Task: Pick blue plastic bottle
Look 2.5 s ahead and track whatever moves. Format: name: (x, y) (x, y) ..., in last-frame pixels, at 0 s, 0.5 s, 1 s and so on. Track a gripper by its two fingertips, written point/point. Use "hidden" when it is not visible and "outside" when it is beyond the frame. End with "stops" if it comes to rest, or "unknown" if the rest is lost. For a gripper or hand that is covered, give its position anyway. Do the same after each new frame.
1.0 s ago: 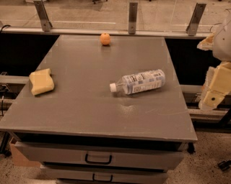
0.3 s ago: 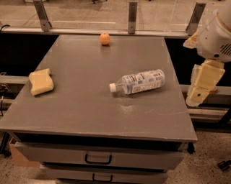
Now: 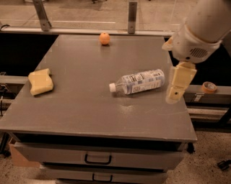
clear plastic bottle with blue label: (139, 82) (139, 82) (139, 83) (137, 82) (134, 75) (118, 60)
robot gripper with yellow fingers: (171, 102)/(163, 48) (155, 102)/(146, 55) (143, 99)/(137, 67) (136, 94)/(132, 75) (133, 86)/(130, 69) (118, 72)/(115, 54)

